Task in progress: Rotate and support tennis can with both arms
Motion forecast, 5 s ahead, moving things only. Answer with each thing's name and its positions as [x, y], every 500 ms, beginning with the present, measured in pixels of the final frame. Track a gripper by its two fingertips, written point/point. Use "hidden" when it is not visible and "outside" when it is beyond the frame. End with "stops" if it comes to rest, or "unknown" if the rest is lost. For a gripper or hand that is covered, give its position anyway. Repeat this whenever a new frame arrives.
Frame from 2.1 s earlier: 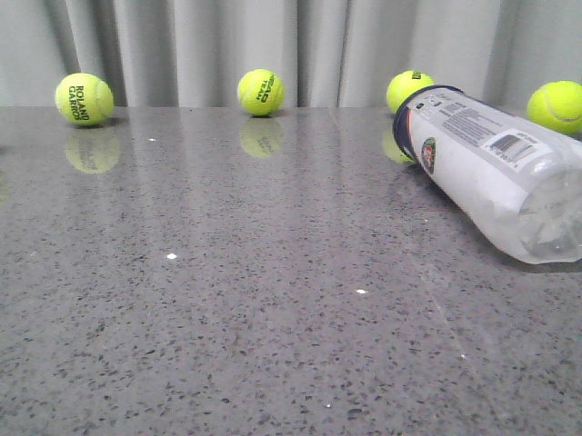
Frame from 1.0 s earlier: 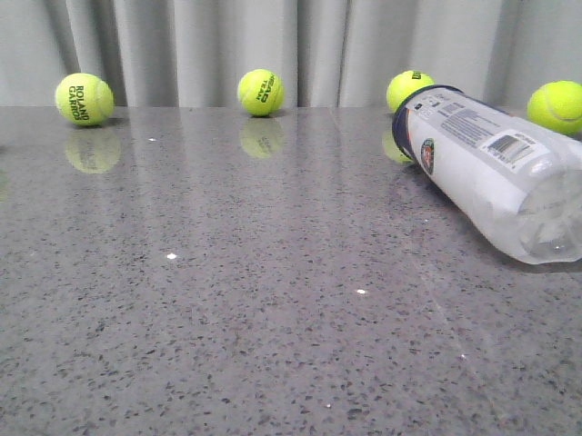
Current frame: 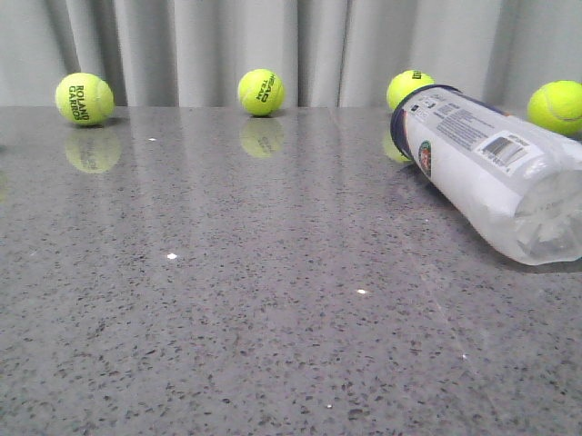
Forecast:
white tennis ball can: [492, 171] [487, 172] [488, 172] [488, 172] [488, 172] [490, 172] [493, 172] [488, 136] [446, 65] [408, 63] [379, 92]
robot's right gripper: outside outside outside outside [566, 57]/outside [472, 159]/[552, 175] [461, 199]/[539, 214] [460, 175]/[522, 186] [427, 81]/[457, 76] [414, 93]/[413, 72] [393, 144]/[380, 118]

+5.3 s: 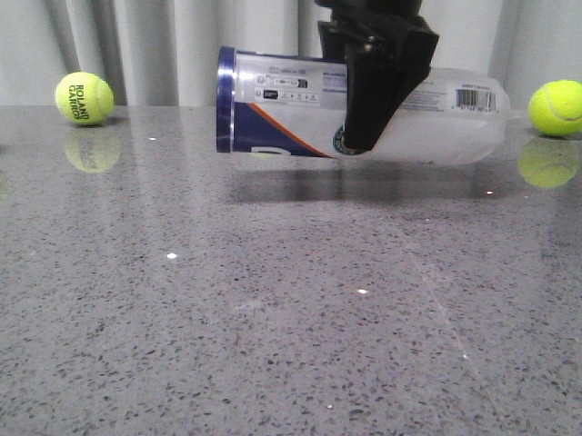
white tennis ball can: [361, 109] [355, 142] [353, 146] stops
robot's right gripper: [381, 173]/[364, 147] [374, 203]/[357, 176] [369, 215]/[355, 184] [371, 185]/[358, 154] [398, 97]/[405, 71] [439, 27]/[491, 12] outside outside outside outside outside

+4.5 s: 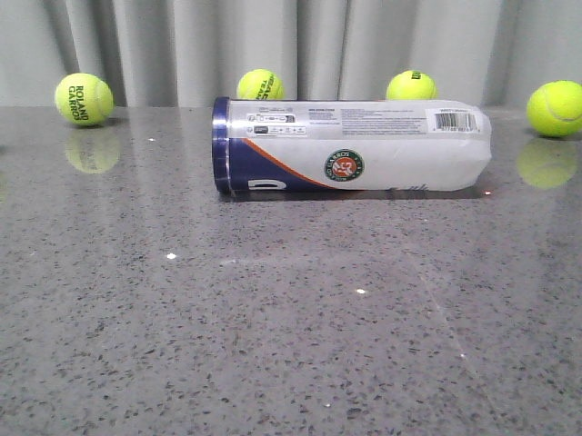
white tennis ball can: [352, 146] [352, 146] [352, 146] [352, 146] [352, 146] [352, 146] [352, 146] [352, 146] [354, 134] [339, 89] [324, 44]
robot's left gripper: outside outside outside outside outside [111, 62]/[149, 18] [195, 138]/[224, 92] [279, 155]/[308, 109] [305, 141]/[315, 123] [313, 124]/[316, 119] [298, 22]/[301, 16]

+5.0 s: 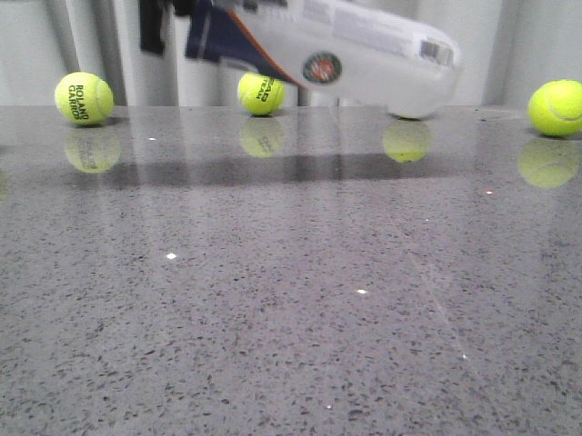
white tennis ball can: [324, 44] [258, 42] [200, 45] [171, 70] [181, 68] [202, 74] [216, 77] stops
robot's left gripper: [298, 22]/[301, 16] outside outside outside outside outside outside outside outside outside outside

